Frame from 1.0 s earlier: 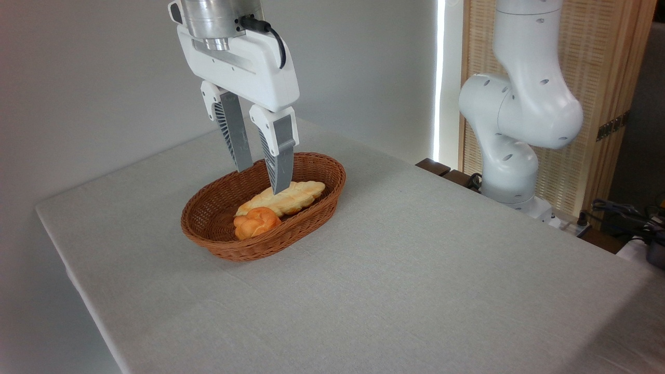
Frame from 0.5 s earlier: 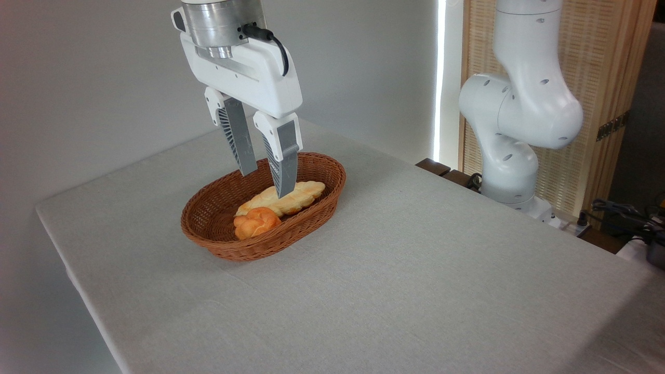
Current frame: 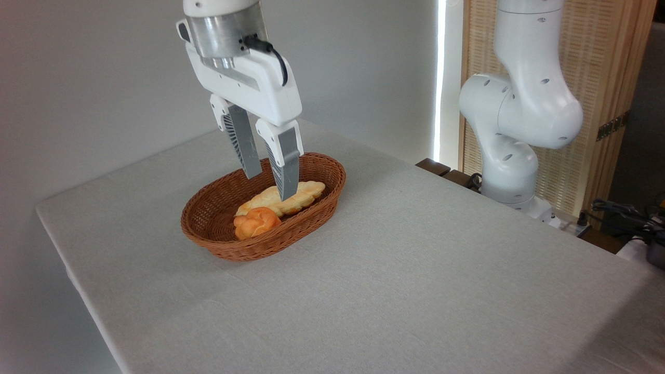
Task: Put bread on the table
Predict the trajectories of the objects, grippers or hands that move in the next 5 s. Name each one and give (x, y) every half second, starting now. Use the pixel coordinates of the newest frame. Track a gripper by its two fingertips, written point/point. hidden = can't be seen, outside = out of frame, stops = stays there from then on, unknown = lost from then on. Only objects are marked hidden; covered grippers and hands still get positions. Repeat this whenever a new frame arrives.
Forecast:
round orange bread roll: (257, 225) (257, 225) (257, 225) (257, 226) (257, 227) (258, 228) (245, 221) (232, 215) (259, 225) (273, 255) (270, 281)
robot gripper: (253, 177)/(289, 198) (240, 190)/(268, 210) (240, 202)/(264, 221) (242, 208)/(263, 226) (244, 214)/(263, 230) (246, 220)/(262, 235) (233, 211)/(249, 226) (220, 203)/(236, 218) (248, 214)/(261, 227) (261, 244)/(275, 258) (261, 264)/(282, 282)

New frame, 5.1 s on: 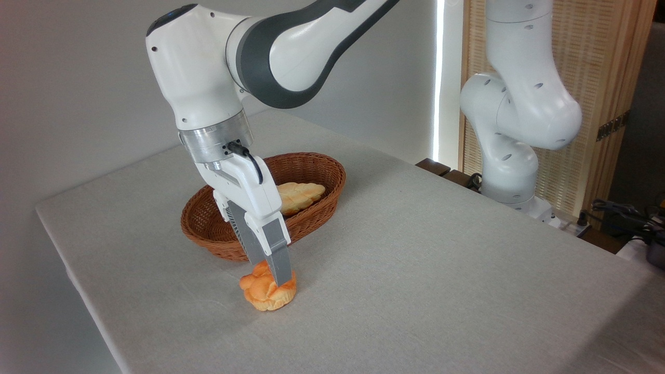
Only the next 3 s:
robot gripper: (260, 265)/(284, 284) (238, 223)/(272, 245) (241, 167)/(279, 188) (243, 173)/(282, 195) stops

